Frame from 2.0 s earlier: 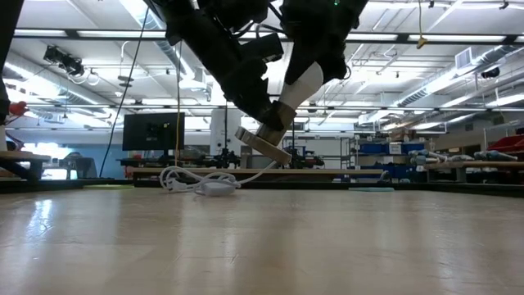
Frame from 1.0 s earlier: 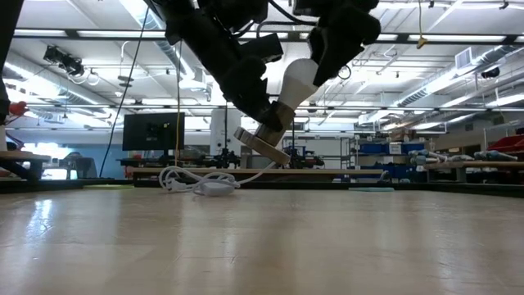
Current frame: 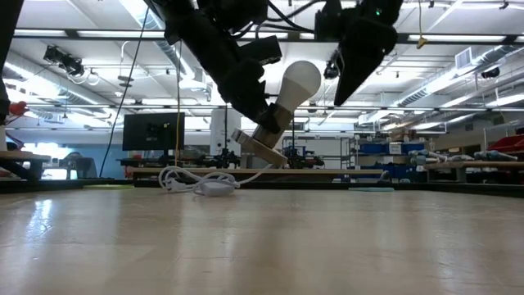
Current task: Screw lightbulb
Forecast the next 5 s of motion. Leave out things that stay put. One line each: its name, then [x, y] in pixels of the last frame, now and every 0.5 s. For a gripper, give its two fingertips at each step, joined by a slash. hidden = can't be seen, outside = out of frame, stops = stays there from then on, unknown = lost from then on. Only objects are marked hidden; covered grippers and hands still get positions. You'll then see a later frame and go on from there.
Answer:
white light bulb: [299, 84] [296, 88] [293, 92] [292, 93] [292, 93] [292, 93] [293, 92] [294, 91] stops
metal lamp socket with round base: [264, 138] [260, 140] [256, 143] [255, 144] [255, 144] [255, 144] [256, 143] [258, 141] stops
robot's left gripper: [276, 128]/[278, 129] [271, 132]/[272, 133] [267, 134]/[268, 136] [265, 135]/[266, 138] [265, 135]/[267, 137] [266, 135]/[267, 137] [268, 134]/[269, 136] [270, 133]/[271, 134] [272, 132]/[274, 133] stops
robot's right gripper: [338, 103]/[336, 105] [320, 103]/[320, 104] [328, 105]/[328, 105] [320, 112]/[320, 113] [317, 83]/[318, 87] [302, 66]/[310, 86] [293, 74]/[303, 95] [290, 81]/[300, 101] [284, 67]/[292, 90] [284, 76]/[292, 96] [291, 87]/[287, 92]

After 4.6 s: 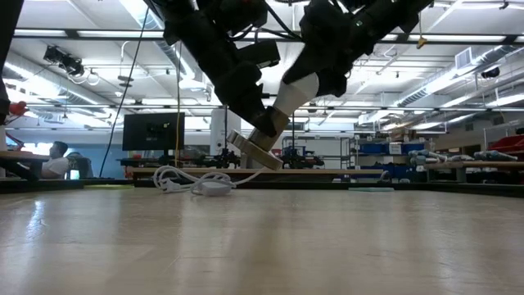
robot's right gripper: [283, 81]/[291, 99] [297, 92]/[287, 92] [301, 81]/[295, 84] [289, 61]/[299, 85] [286, 81]/[294, 98] [296, 87]/[288, 91] [299, 85]/[287, 85] [285, 68]/[294, 89] [289, 71]/[301, 97] [294, 78]/[298, 95] [306, 87]/[293, 89]

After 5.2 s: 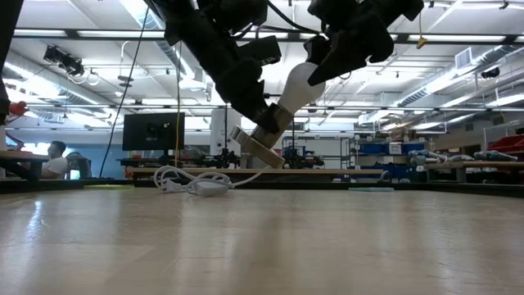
white light bulb: [302, 86] [302, 84] [303, 83] [305, 80] [313, 91] [340, 109] [438, 160] [427, 177] [392, 179] [404, 179] [465, 179]
metal lamp socket with round base: [264, 138] [264, 138] [268, 136] [269, 133] [269, 135] [270, 135] [276, 132] [279, 144] [275, 167] [282, 174] [282, 175]
robot's left gripper: [274, 130]/[276, 131] [276, 130]/[277, 130] [278, 128]/[280, 128] [279, 126]/[281, 126] [279, 127]/[280, 126] [279, 127]/[281, 127] [283, 124]/[285, 124] [289, 133]/[292, 131] [281, 153]/[284, 153] [288, 164]/[293, 164] [285, 162]/[295, 162]
robot's right gripper: [308, 84]/[294, 84] [300, 63]/[293, 76] [292, 66]/[302, 92] [295, 79]/[294, 90] [303, 77]/[286, 75] [305, 71]/[294, 75] [337, 93]/[333, 95] [332, 124]/[332, 124] [341, 144]/[341, 144] [369, 138]/[369, 138] [402, 140]/[401, 140]

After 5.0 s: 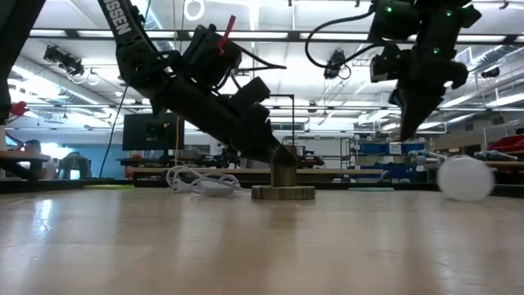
white light bulb: [465, 179] [509, 181] [508, 181] [508, 181] [509, 181] [510, 181] [509, 179] [474, 176] [368, 174] [332, 177] [332, 179]
metal lamp socket with round base: [282, 175] [282, 175] [282, 175] [282, 175] [282, 175] [281, 175] [277, 175] [275, 175] [275, 175] [273, 175] [269, 175]
robot's left gripper: [285, 162]/[295, 162] [284, 140]/[294, 138] [282, 143]/[292, 141] [282, 144]/[291, 142] [281, 144]/[291, 142] [281, 144]/[291, 142] [277, 143]/[287, 142] [270, 117]/[280, 114] [266, 121]/[274, 118] [265, 122]/[273, 120] [265, 115]/[274, 112]
robot's right gripper: [402, 140]/[401, 140] [438, 144]/[440, 145] [463, 173]/[454, 169] [490, 183]/[481, 179] [488, 188]/[481, 186] [486, 190]/[481, 187] [494, 198]/[492, 196] [453, 187]/[453, 189] [325, 162]/[331, 170] [297, 180]/[304, 188] [293, 174]/[306, 186]

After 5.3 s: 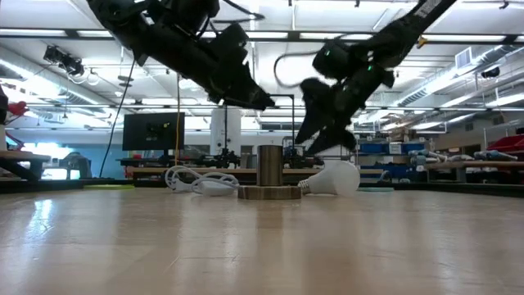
robot's left gripper: [265, 109]/[274, 106] [257, 69]/[258, 66] [249, 44]/[249, 44] [248, 25]/[248, 25] [221, 33]/[221, 33] [181, 48]/[181, 48] [174, 53]/[174, 53] [164, 38]/[164, 38] [146, 73]/[146, 73] [139, 76]/[139, 76] [132, 69]/[131, 68]
robot's right gripper: [294, 146]/[304, 158] [313, 88]/[313, 90] [304, 67]/[304, 67] [306, 79]/[306, 79] [324, 61]/[324, 61] [357, 58]/[357, 58] [366, 48]/[365, 48] [382, 43]/[381, 43] [393, 56]/[393, 56] [411, 49]/[411, 49] [420, 54]/[420, 54]

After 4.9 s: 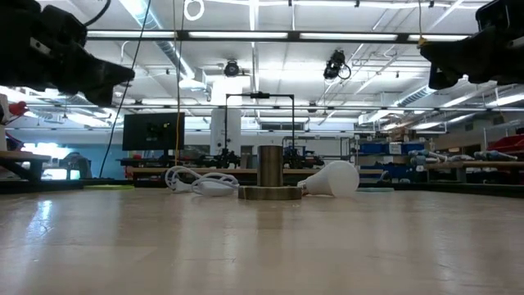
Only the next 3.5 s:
robot's right gripper: [421, 50]/[421, 50] [420, 60]/[420, 60] [414, 75]/[413, 76] [408, 76]/[407, 76] [408, 85]/[407, 86] stops

